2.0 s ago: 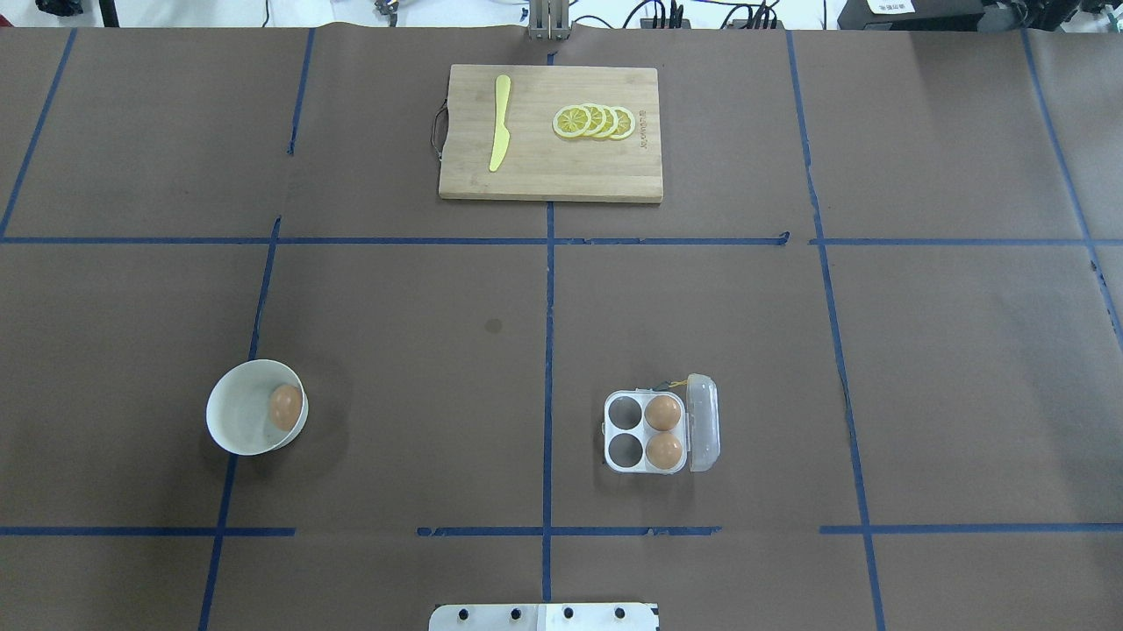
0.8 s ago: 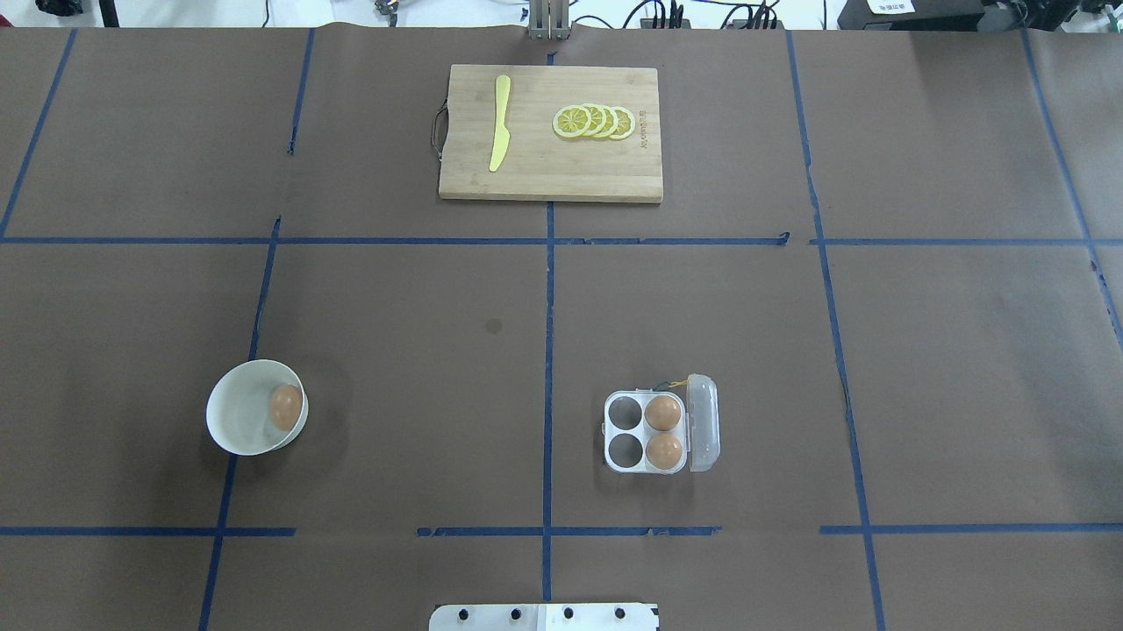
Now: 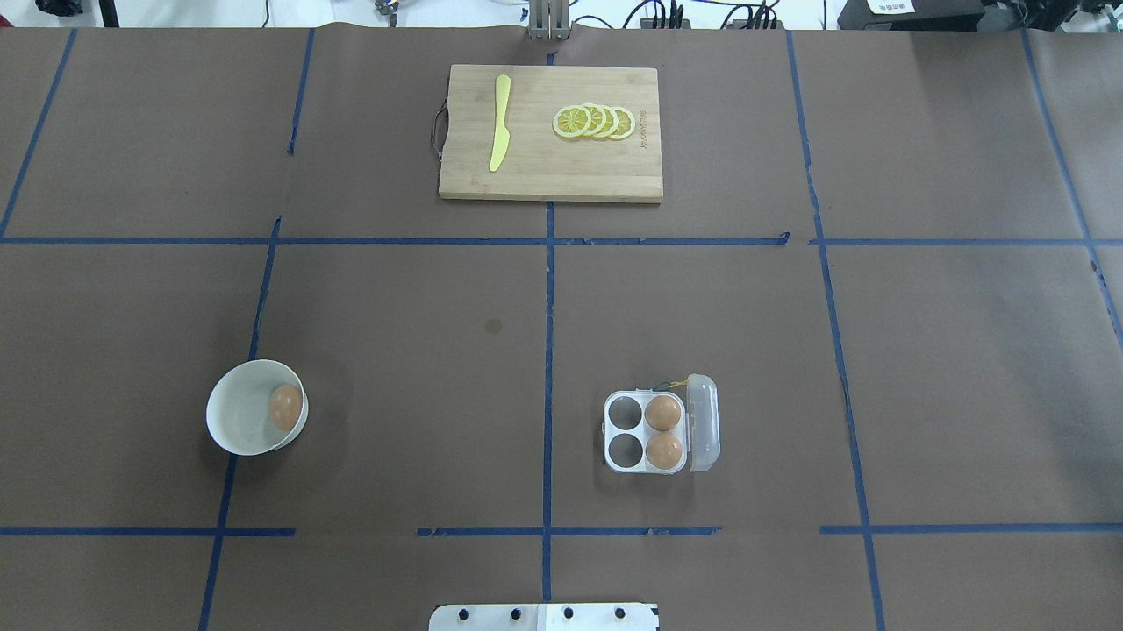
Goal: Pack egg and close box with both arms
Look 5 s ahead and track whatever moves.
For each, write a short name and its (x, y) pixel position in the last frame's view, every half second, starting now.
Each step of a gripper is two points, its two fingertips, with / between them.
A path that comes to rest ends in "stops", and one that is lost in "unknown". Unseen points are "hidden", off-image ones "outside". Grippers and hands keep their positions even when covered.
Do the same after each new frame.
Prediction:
brown egg: (284, 407) (284, 407) (284, 407) (284, 407) (284, 407) (284, 407) (284, 407) (282, 405) (281, 399) (301, 347) (321, 296)
robot's left gripper: outside (65, 168)/(109, 203) (169, 260)/(224, 269) (209, 330)/(261, 326) (228, 385)/(278, 381) (239, 397)/(289, 394) (251, 397)/(301, 393) (254, 405)/(302, 403) (267, 405)/(301, 404) (258, 347)/(292, 356) (347, 267)/(378, 286)

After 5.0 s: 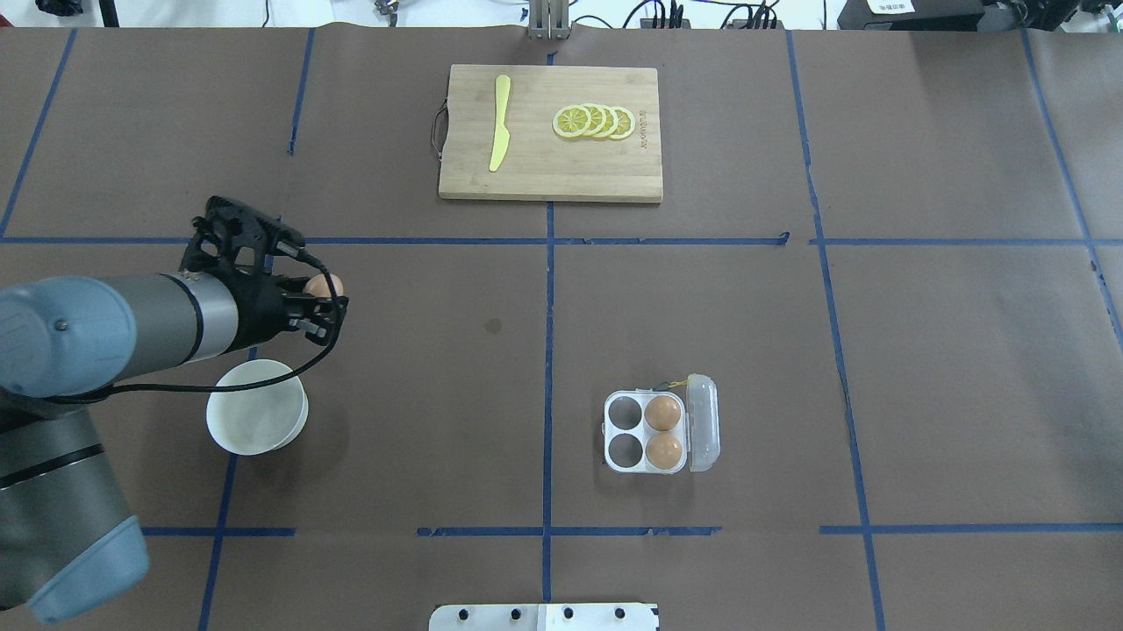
brown egg: (323, 291) (460, 285) (566, 366) (617, 412) (632, 431) (626, 450) stops
robot's left gripper: (360, 262)/(390, 281) (464, 268)/(489, 295) (575, 350)/(588, 387) (629, 396)/(640, 433) (640, 405)/(651, 447) (630, 388)/(651, 462) (606, 340)/(628, 411) (502, 254)/(533, 318) (246, 125)/(303, 179) outside/(39, 148) outside

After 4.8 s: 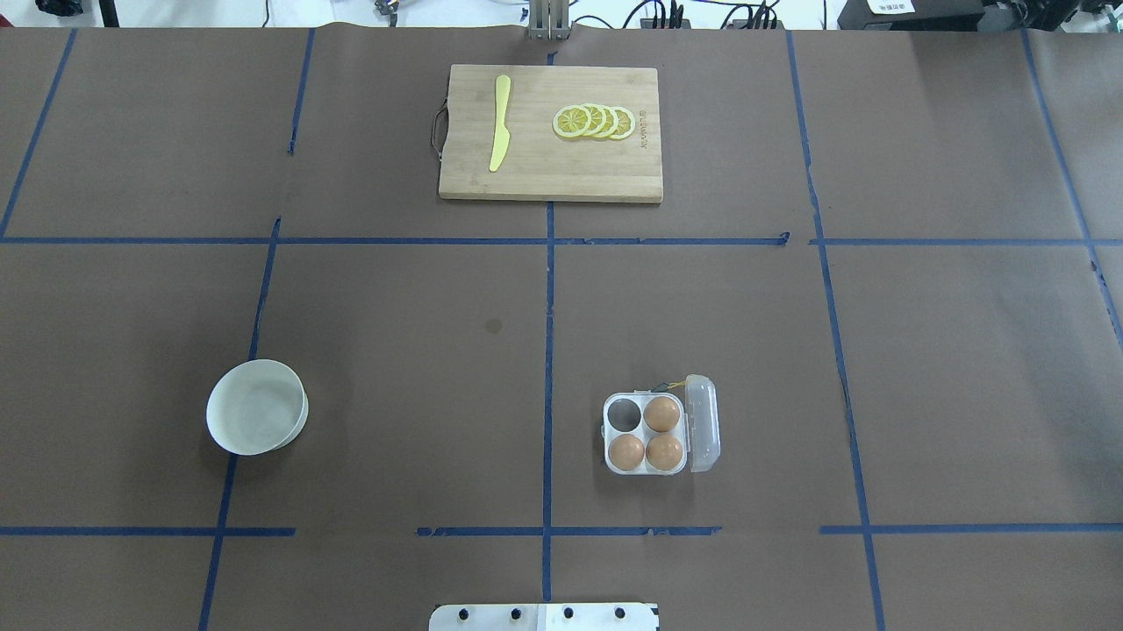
robot's right gripper: outside outside (1020, 270)/(1057, 271) (882, 327)/(883, 327) (706, 365)/(706, 365) (641, 386)/(641, 386) (682, 358)/(684, 359) (771, 306)/(825, 313) (973, 273)/(1043, 264) outside outside

